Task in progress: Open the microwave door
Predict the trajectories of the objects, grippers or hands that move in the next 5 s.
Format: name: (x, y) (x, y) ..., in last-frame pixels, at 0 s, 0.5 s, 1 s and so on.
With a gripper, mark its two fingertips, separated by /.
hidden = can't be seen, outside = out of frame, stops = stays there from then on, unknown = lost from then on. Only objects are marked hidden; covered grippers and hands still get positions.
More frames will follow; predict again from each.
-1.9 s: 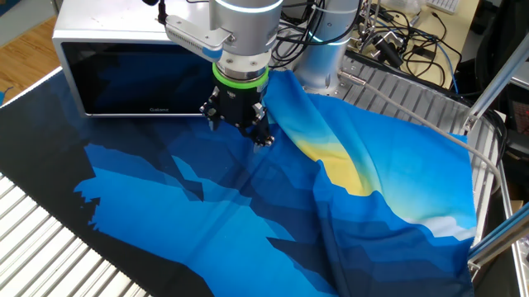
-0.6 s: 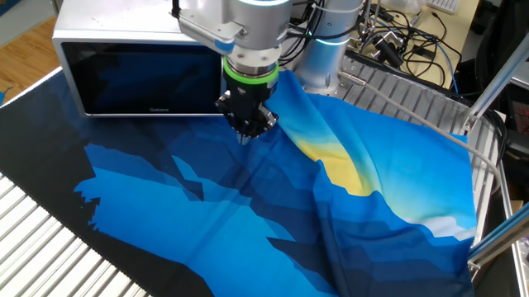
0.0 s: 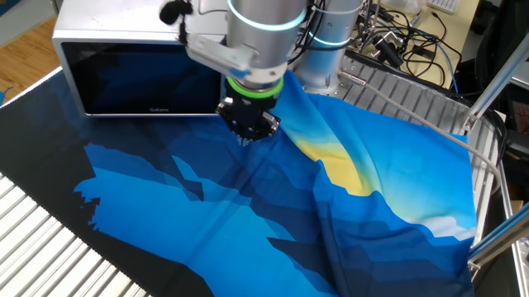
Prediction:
gripper: (241, 144)/(245, 146) (239, 141)/(243, 143) (239, 139)/(243, 141) (242, 140)/(246, 142) (241, 141)/(246, 143) (238, 139)/(247, 143) (235, 137)/(250, 143) (226, 133)/(241, 139) (217, 122)/(232, 128) (212, 110)/(227, 116) (214, 101)/(229, 106)

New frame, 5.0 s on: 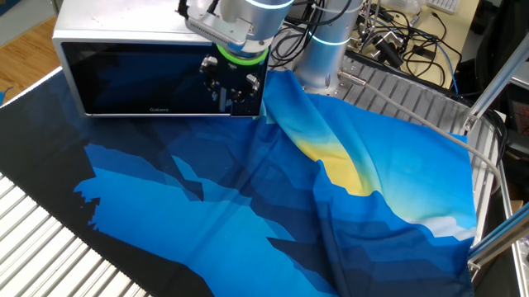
gripper: (214, 101)/(229, 106) (214, 101)/(229, 106) (218, 104)/(224, 106) (219, 102)/(225, 105) (217, 97)/(227, 101) (212, 83)/(233, 92) (213, 80)/(232, 87) stops

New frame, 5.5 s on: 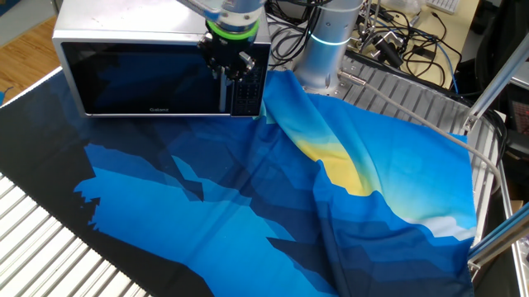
gripper: (215, 78)/(227, 85) (221, 79)/(227, 86) (227, 80)/(227, 86) (229, 82)/(224, 87) (231, 86)/(222, 90) (229, 96)/(219, 100) (227, 103)/(214, 106) (226, 104)/(212, 108) (226, 100)/(212, 103) (227, 95)/(212, 97) (228, 90)/(214, 92)

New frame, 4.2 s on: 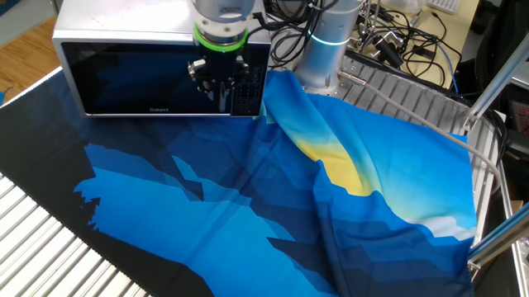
gripper: (226, 98)/(212, 101) (227, 93)/(213, 95) (229, 88)/(215, 90) (231, 84)/(216, 85) (231, 82)/(217, 83) (231, 81)/(218, 83) (227, 82)/(220, 83) (225, 85)/(219, 86) (222, 87)/(217, 88) (225, 85)/(212, 85) (229, 81)/(207, 81)

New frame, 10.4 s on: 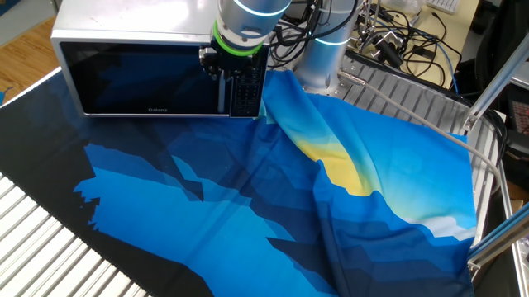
gripper: (228, 81)/(215, 79) (228, 81)/(216, 79) (226, 83)/(217, 81) (221, 85)/(214, 84) (220, 88)/(211, 86) (226, 87)/(205, 85) (226, 88)/(204, 86) (226, 88)/(204, 86) (222, 98)/(206, 96) (218, 107)/(209, 106) (218, 111)/(210, 111)

